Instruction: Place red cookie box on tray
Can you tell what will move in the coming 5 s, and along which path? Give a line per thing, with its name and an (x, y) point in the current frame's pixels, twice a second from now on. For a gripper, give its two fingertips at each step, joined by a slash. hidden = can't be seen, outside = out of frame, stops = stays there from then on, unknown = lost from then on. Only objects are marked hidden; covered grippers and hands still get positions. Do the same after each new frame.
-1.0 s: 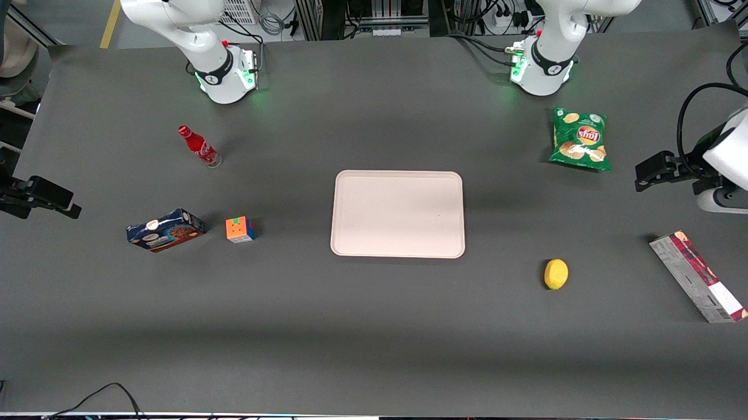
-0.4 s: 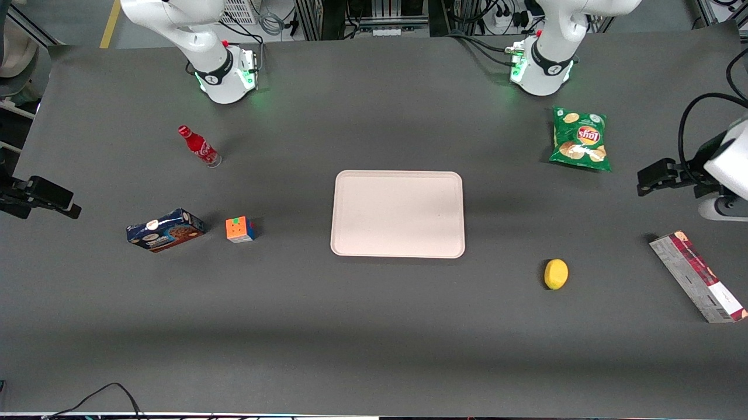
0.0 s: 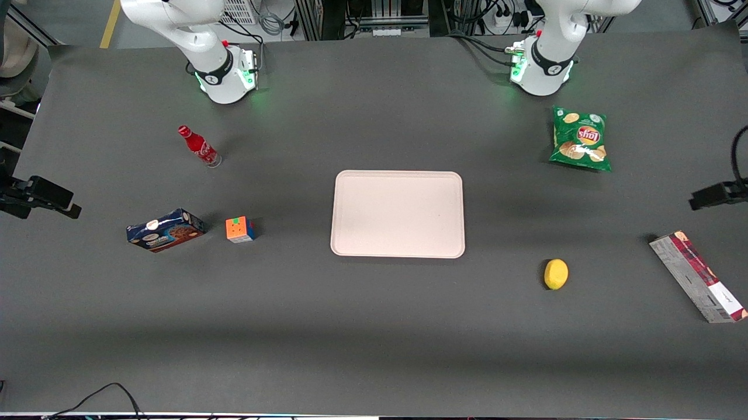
red cookie box: (698, 276) (698, 276) (698, 276) (698, 276) (698, 276) (698, 277) (692, 273) (674, 260) (622, 241) (538, 235) (477, 227)
gripper: (692, 205)/(742, 197) (725, 225)/outside (699, 246)/(731, 234) (694, 265)/(725, 255) (693, 284)/(723, 274) (690, 284)/(710, 279) (691, 278)/(696, 278) (674, 265)/(679, 266) (620, 245)/(625, 246) (531, 240)/(536, 241) (468, 233)/(473, 233)

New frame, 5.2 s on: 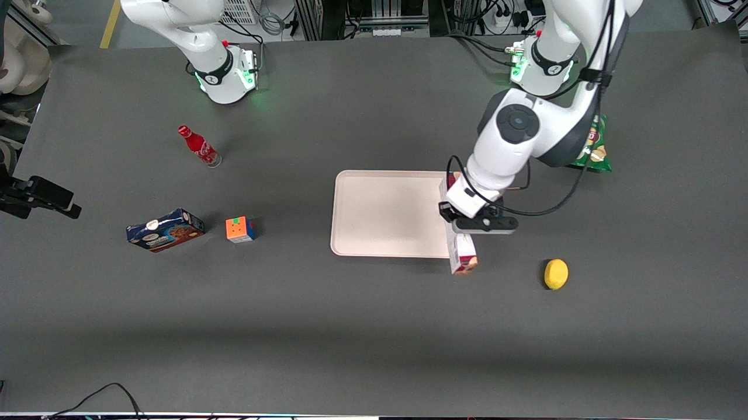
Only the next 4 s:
red cookie box: (459, 224) (457, 217) (456, 216) (454, 214) stops
gripper: (455, 227)/(460, 227) (453, 217)/(458, 217) (453, 218)/(456, 218) (449, 215)/(453, 216) (449, 214)/(453, 214) (439, 212)/(460, 213) (430, 214)/(463, 215) (465, 232)/(504, 231) (570, 227)/(618, 226)

